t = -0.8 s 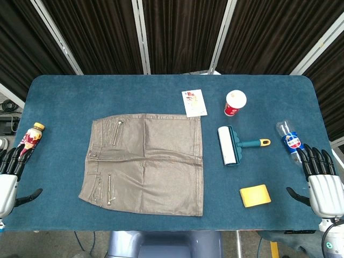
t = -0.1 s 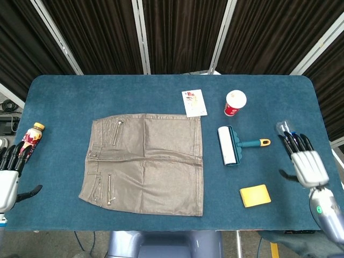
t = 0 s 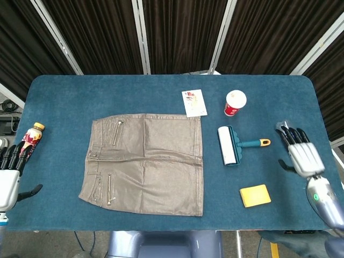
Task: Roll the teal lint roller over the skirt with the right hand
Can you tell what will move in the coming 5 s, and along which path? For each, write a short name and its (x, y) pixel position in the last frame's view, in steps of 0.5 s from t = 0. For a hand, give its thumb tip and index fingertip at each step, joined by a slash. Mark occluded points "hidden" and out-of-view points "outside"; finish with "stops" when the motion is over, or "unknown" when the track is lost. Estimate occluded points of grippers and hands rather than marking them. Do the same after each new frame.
teal lint roller: (237, 145) (237, 145) (237, 145) (235, 142) (228, 143) (199, 158) (165, 181) (173, 173) (185, 163) (176, 173) (156, 195)
right robot hand: (279, 160)/(276, 130) (263, 149)/(255, 124) (253, 152)/(242, 129) (252, 147)/(244, 130) (247, 144)/(240, 133) (218, 152)/(210, 141) (176, 167)/(171, 161) (182, 161)/(178, 155) (195, 154)/(191, 146) (184, 163)/(181, 155) (162, 183)/(158, 176)

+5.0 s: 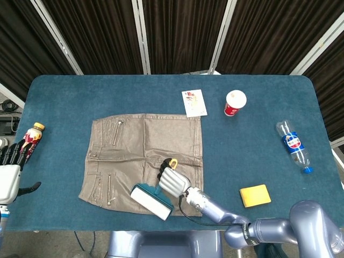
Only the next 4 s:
teal lint roller: (156, 195) (178, 170) (185, 162) (168, 180) (169, 182) (197, 157) (228, 140) (230, 144) (230, 144)
right robot hand: (162, 183)/(158, 176) (186, 161)/(183, 153) (193, 154)/(190, 146) (176, 170)/(172, 162) (177, 171)/(173, 164) (206, 151)/(204, 142) (241, 138)/(240, 129) (240, 142)/(239, 125) (262, 161)/(258, 125)

